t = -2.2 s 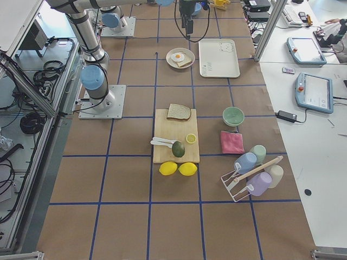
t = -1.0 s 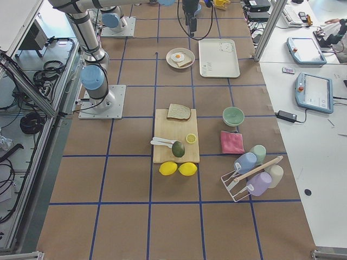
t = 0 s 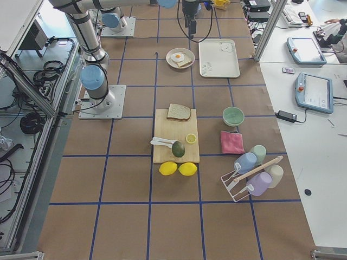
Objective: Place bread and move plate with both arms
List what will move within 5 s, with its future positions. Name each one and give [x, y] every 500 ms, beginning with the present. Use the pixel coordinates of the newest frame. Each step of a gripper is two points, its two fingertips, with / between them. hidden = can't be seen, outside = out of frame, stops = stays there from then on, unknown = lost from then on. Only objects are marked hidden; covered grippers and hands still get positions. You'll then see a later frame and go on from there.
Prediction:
robot's right gripper: [187, 28]/[191, 39] [187, 28]/[191, 39] [187, 28]/[191, 39] [187, 30]/[191, 40] [187, 31]/[190, 42] [187, 32]/[190, 43] [187, 33]/[190, 44] [187, 47]/[189, 58] [181, 77]/[182, 86] [175, 92]/[175, 99] [176, 98]/[176, 104]

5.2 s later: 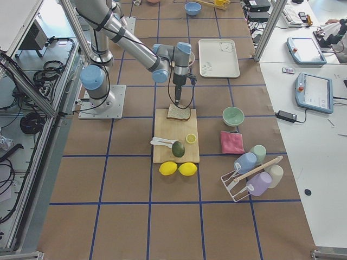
bread slice: [179, 112] [179, 112] [179, 112] [179, 112] [179, 114] [179, 114] [183, 105] [192, 87] [193, 67] [190, 54] [186, 54]
robot's right gripper: [176, 99]/[176, 105] [176, 101]/[176, 107] [176, 104]/[176, 109] [175, 107]/[175, 111] [174, 109]/[174, 112] [174, 109]/[174, 110] [177, 103]/[177, 104] [186, 82]/[186, 82] [192, 57]/[192, 58] [182, 47]/[182, 47] [175, 46]/[175, 46]

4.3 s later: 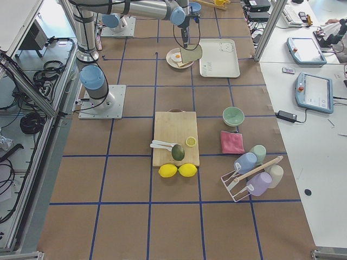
bread slice: [191, 54] [187, 54] [183, 54] [180, 54] stops
robot's left gripper: outside outside outside outside outside outside outside outside outside outside [178, 11]/[179, 18]
robot's right gripper: [186, 48]/[186, 48] [177, 46]/[177, 46] [174, 46]/[174, 47] [175, 48]/[175, 48] [175, 49]/[175, 50] [174, 48]/[173, 49] [175, 45]/[173, 49] [185, 41]/[182, 49] [194, 38]/[194, 47] [198, 31]/[202, 41] [194, 31]/[198, 42]

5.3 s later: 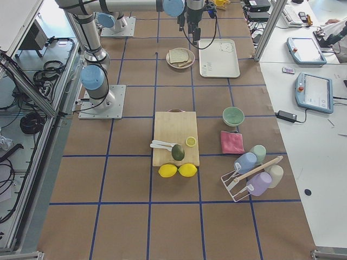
bread slice: [178, 56] [178, 56] [178, 56] [179, 56] [179, 56] [182, 54] [191, 52] [205, 51] [215, 50] stops
round cream plate: [181, 58] [181, 58] [181, 58] [181, 58] [181, 58] [184, 57] [194, 55] [206, 53] [217, 52] stops
robot's left gripper: [178, 23]/[180, 29] [176, 35]/[179, 42] [175, 42]/[178, 48] [174, 46]/[177, 51] [175, 49]/[176, 50] [178, 46]/[179, 47] [187, 42]/[188, 43] [198, 40]/[198, 40] [209, 43]/[209, 43] stops

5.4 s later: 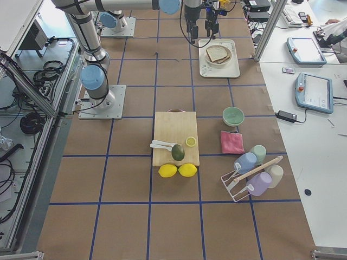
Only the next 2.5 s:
robot's left gripper: [208, 36]/[213, 38] [192, 21]/[198, 25] [178, 5]/[182, 10] outside outside outside

